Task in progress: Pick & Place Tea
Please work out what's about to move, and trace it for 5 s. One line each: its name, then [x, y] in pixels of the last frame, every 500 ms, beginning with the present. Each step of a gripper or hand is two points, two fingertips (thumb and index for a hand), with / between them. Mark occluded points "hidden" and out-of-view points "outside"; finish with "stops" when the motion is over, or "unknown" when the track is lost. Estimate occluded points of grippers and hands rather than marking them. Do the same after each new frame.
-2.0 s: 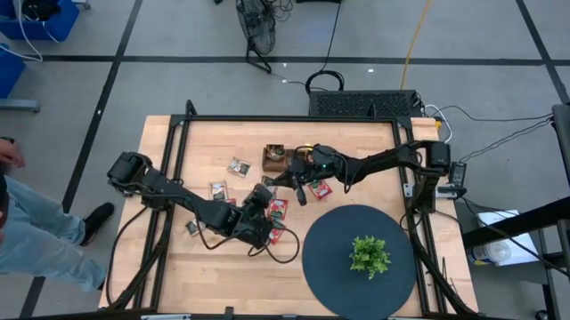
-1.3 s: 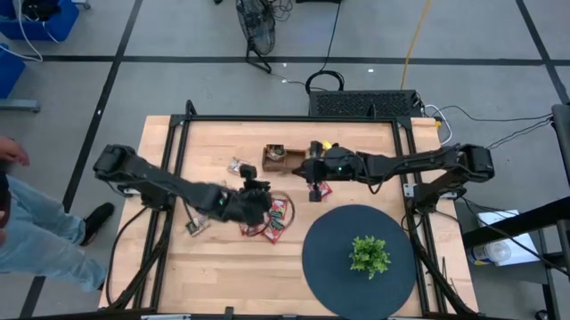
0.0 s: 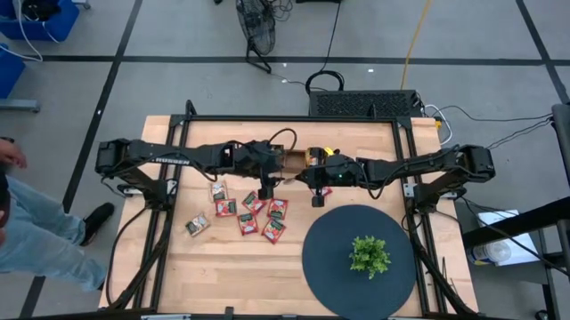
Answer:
beige tea packet: [289, 181] [290, 182] [290, 181] [289, 179] [289, 178] [280, 167] [274, 158] stops
hand on the right: [14, 162]/[27, 166] [14, 163]/[26, 167] [15, 161]/[26, 165] [15, 160]/[26, 164] [16, 159]/[27, 162] outside outside outside outside [9, 157]/[20, 155] [19, 154]/[32, 156]
robot's left gripper: [285, 168]/[286, 179] [286, 173]/[286, 184] [286, 175]/[287, 186] [289, 173]/[290, 184] [288, 169]/[289, 175] [280, 161]/[280, 161] [275, 152]/[276, 152] [277, 155]/[277, 155] [276, 151]/[276, 151] [277, 151]/[277, 153] [274, 140]/[277, 145]

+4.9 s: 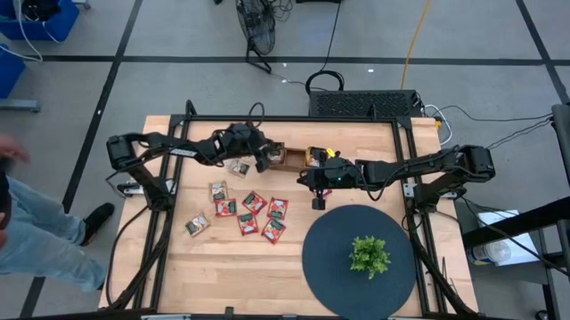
hand on the right: [16, 157]/[28, 161] [28, 142]/[44, 136] [4, 154]/[14, 152] [13, 162]/[31, 169] [13, 155]/[26, 157] [14, 156]/[27, 145] [11, 160]/[22, 160] [11, 158]/[23, 159] [19, 160]/[33, 164] [18, 156]/[31, 158] outside
robot's right gripper: [296, 181]/[296, 181] [296, 181]/[296, 181] [289, 164]/[290, 159] [285, 153]/[287, 148] [284, 153]/[285, 148] [284, 150]/[284, 149] [283, 152]/[284, 150] [280, 155]/[282, 151] [280, 153]/[280, 152] [281, 148]/[282, 148] [278, 152]/[279, 149]

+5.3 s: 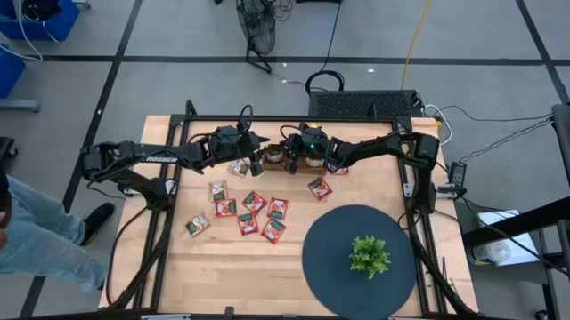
hand on the right: outside outside [12, 161]/[24, 163] [14, 158]/[26, 160] [12, 149]/[23, 150] [1, 121]/[6, 118] outside [63, 76]/[73, 76] outside outside outside
robot's left gripper: [271, 139]/[274, 147] [248, 155]/[250, 161] [231, 158]/[235, 161] [226, 166]/[233, 170] [233, 168]/[240, 172] [236, 169]/[237, 170] [239, 155]/[239, 155] [256, 147]/[256, 147] [266, 149]/[266, 149] stops
robot's right gripper: [277, 147]/[278, 143] [284, 151]/[285, 146] [292, 167]/[293, 161] [294, 172]/[294, 165] [294, 172]/[294, 165] [294, 172]/[294, 165] [298, 176]/[299, 170] [301, 182]/[302, 177] stops

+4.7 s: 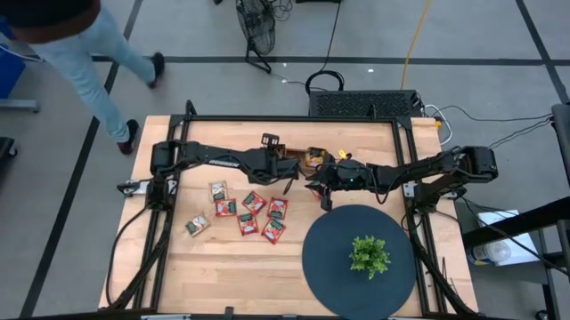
beige tea packet: [218, 191] [218, 191] [218, 191] [218, 191] [218, 191] [218, 191] [218, 191] [219, 191] [221, 192] [248, 188] hidden
robot's left gripper: [267, 151]/[267, 151] [269, 153]/[269, 153] [268, 152]/[268, 154] [270, 140]/[269, 148] [247, 142]/[251, 154] [210, 184]/[223, 194] [212, 188]/[229, 192] [210, 194]/[226, 194] [217, 193]/[225, 193] [242, 195]/[242, 195] [266, 188]/[265, 189]
robot's right gripper: [303, 185]/[304, 180] [303, 185]/[304, 180] [303, 185]/[304, 180] [304, 185]/[304, 180] [305, 187]/[306, 182] [309, 193]/[309, 188] [310, 200]/[309, 195] [310, 200]/[309, 195] [310, 200]/[310, 195] [310, 200]/[309, 195] [305, 194]/[305, 188]

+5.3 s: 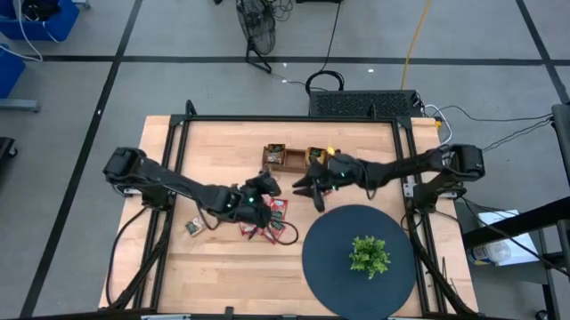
beige tea packet: hidden [273, 185] [276, 190] [278, 193] [279, 190] [281, 182] [282, 177] [279, 169] stops
robot's left gripper: [270, 174]/[270, 174] [273, 180]/[273, 180] [278, 188]/[278, 188] [278, 188]/[278, 188] [278, 187]/[278, 187] [278, 181]/[278, 181] [281, 173]/[280, 176] [260, 152]/[270, 164] [258, 152]/[266, 164] [268, 158]/[272, 171] [275, 162]/[278, 175]
robot's right gripper: [292, 191]/[291, 187] [291, 175]/[290, 171] [280, 187]/[277, 180] [277, 186]/[275, 183] [274, 186]/[274, 186] [277, 164]/[277, 164] [277, 165]/[277, 165] [280, 155]/[280, 155] [281, 157]/[281, 156] [281, 163]/[281, 163] [280, 167]/[280, 167]

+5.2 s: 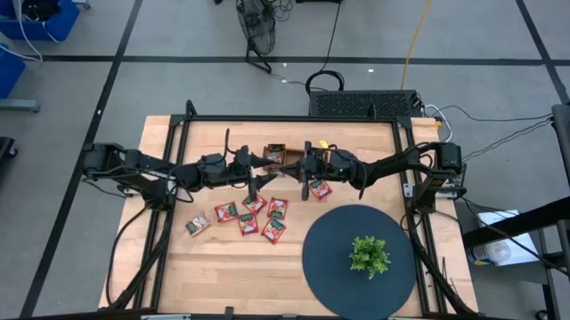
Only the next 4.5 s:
beige tea packet: [277, 172] [277, 173] [275, 169] [273, 160] stops
robot's left gripper: [276, 162]/[279, 175] [278, 172]/[278, 174] [278, 172]/[278, 173] [270, 158]/[270, 158] [276, 161]/[276, 161] [276, 155]/[276, 155] [276, 150]/[276, 150] [275, 156]/[275, 156] [277, 157]/[277, 158] [275, 148]/[276, 151]

